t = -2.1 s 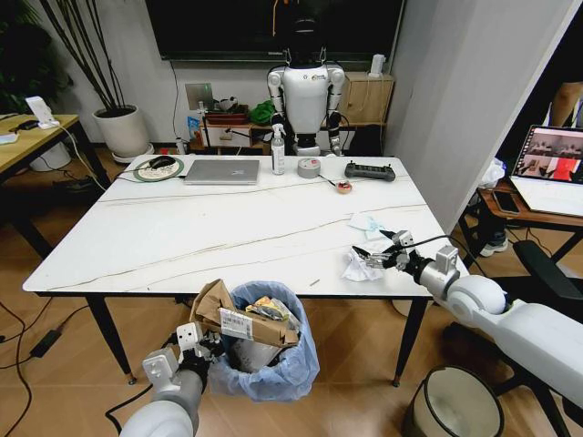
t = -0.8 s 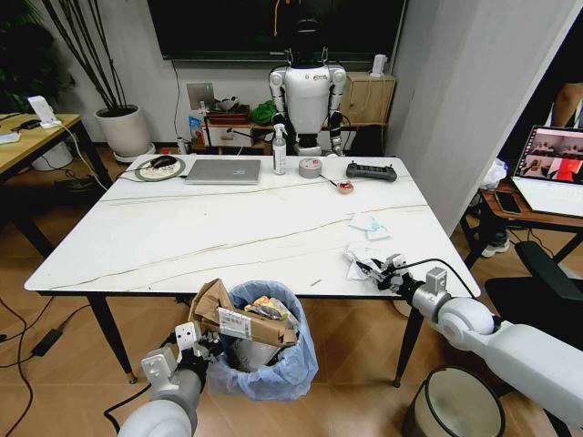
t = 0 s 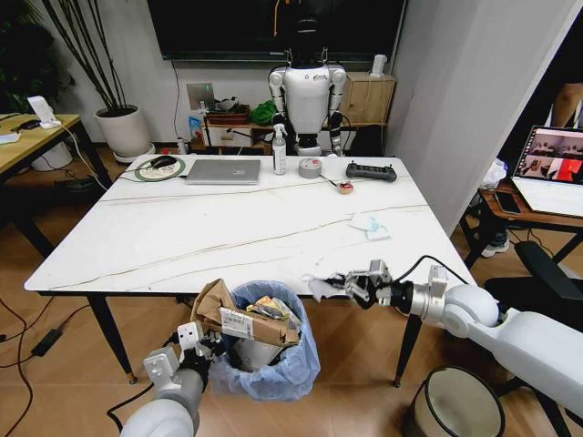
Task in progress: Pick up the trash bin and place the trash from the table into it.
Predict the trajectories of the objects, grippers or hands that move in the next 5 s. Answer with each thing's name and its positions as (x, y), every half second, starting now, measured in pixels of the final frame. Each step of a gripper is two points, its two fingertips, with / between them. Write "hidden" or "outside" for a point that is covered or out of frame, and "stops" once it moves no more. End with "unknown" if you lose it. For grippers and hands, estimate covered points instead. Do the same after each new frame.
crumpled white paper: (326, 281) (279, 300) (273, 305) (278, 310) stops
robot's right gripper: (324, 277)/(324, 278) (286, 307)/(286, 307) (284, 311)/(284, 311) (288, 314)/(288, 314) (293, 304)/(291, 325) (308, 289)/(306, 324) (322, 255)/(317, 286) (351, 223)/(329, 232) (395, 223)/(369, 226) (392, 231)/(369, 233) (382, 231)/(373, 232)

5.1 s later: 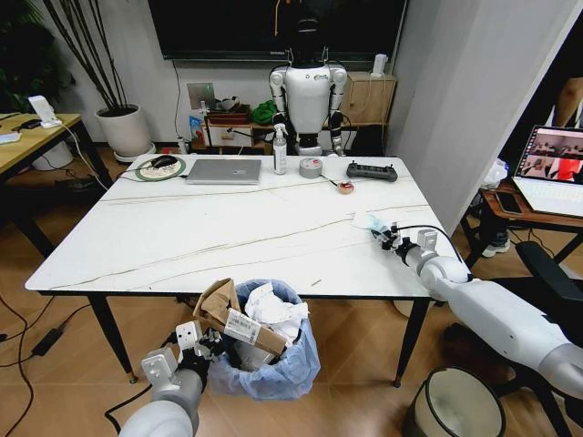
light blue face mask: (373, 224) (374, 215) (362, 208) (347, 205) (339, 211) (325, 214) (299, 235) (270, 256) (253, 264) (241, 289) (236, 295)
robot's right gripper: (380, 230)/(374, 231) (370, 216)/(369, 216) (362, 209)/(362, 209) (347, 208)/(347, 208) (342, 216)/(341, 216) (326, 217)/(326, 217) (299, 249)/(299, 249) (275, 265)/(275, 265) (256, 274)/(256, 274) (244, 299)/(244, 300) (248, 306)/(248, 306)

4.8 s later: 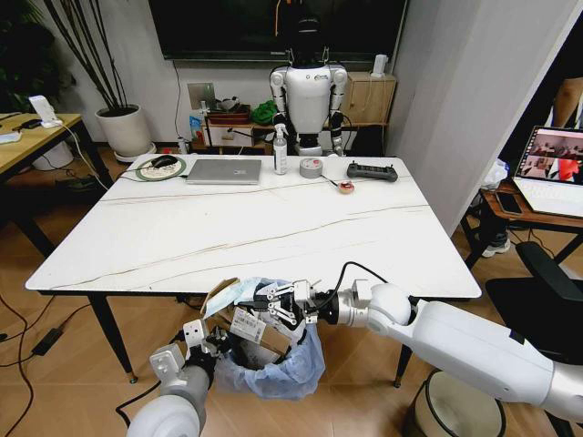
light blue face mask: (236, 294) (235, 297) (242, 296) (244, 292) (246, 291) (252, 290) (255, 293) (254, 298) stops
robot's right gripper: (243, 303)/(243, 304) (250, 304)/(250, 304) (261, 303)/(261, 303) (264, 299)/(263, 308) (271, 292)/(269, 320) (282, 297)/(280, 324) (294, 297)/(293, 325) (334, 228)/(322, 258) (427, 200)/(398, 216) (473, 212)/(440, 222) (500, 232)/(461, 238)

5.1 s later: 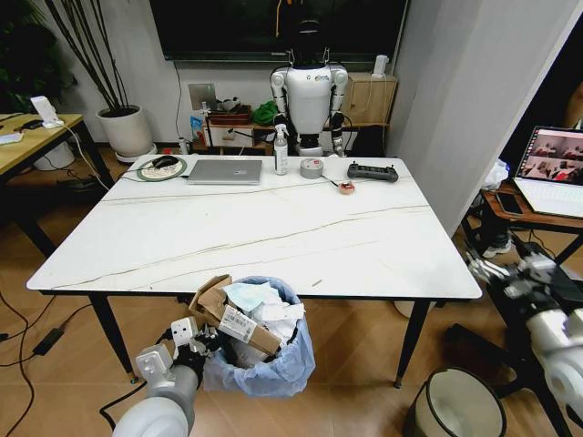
trash bin with blue liner: (258, 337) (265, 343) (262, 351) (255, 354) stops
crumpled white paper: (274, 315) (283, 321) (282, 330) (275, 334) stops
light blue face mask: (251, 296) (259, 301) (258, 308) (252, 312) stops
robot's left gripper: (214, 320)/(214, 320) (219, 325)/(219, 325) (216, 331)/(216, 331) (210, 335)/(210, 335) (213, 332)/(213, 332) (214, 331)/(214, 331) (215, 331)/(215, 331) (215, 332)/(216, 332) stops
robot's right gripper: (509, 237)/(469, 243) (521, 291)/(477, 297) (518, 298)/(475, 304) stops

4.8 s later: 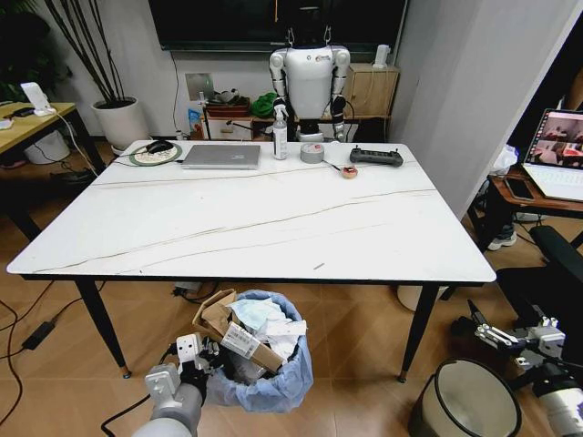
trash bin with blue liner: (259, 351) (258, 355) (257, 359) (256, 361) (255, 361) (254, 362) (252, 362) (249, 363) (250, 365) (254, 364) (254, 362)
crumpled white paper: (278, 334) (277, 338) (276, 342) (275, 343) (274, 343) stops
light blue face mask: (256, 312) (255, 317) (254, 321) (254, 323) (253, 324) (251, 325) (249, 326) (248, 328) (248, 330) stops
robot's left gripper: (215, 334)/(215, 334) (215, 339)/(215, 339) (212, 341)/(212, 341) (212, 343)/(212, 343) (213, 344)/(213, 344) (211, 346)/(212, 346) (210, 346)/(210, 345) (204, 352)/(205, 352) (209, 349)/(209, 349) (214, 349)/(214, 349) (215, 347)/(215, 347)

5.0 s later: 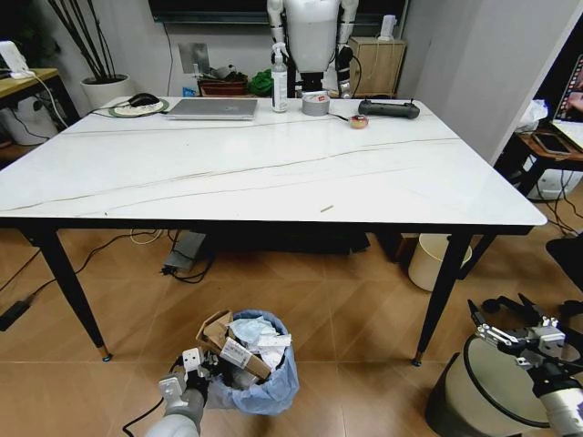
trash bin with blue liner: (254, 362) (257, 361) (257, 361) (258, 361) (259, 360) (260, 360) (261, 358) (261, 351) (260, 350) stops
crumpled white paper: (271, 346) (272, 344) (272, 345) (273, 345) (274, 344) (275, 343) (276, 341) (275, 334) (275, 334) (275, 333) (275, 328)
light blue face mask: (252, 330) (254, 329) (255, 329) (256, 329) (257, 328) (258, 328) (259, 325) (257, 319) (257, 318) stops
robot's left gripper: (215, 347)/(215, 347) (218, 346)/(218, 346) (218, 347)/(219, 347) (221, 345)/(221, 345) (220, 345)/(221, 345) (221, 344)/(221, 344) (221, 342)/(221, 342) (222, 340)/(222, 340) (221, 336)/(221, 336) stops

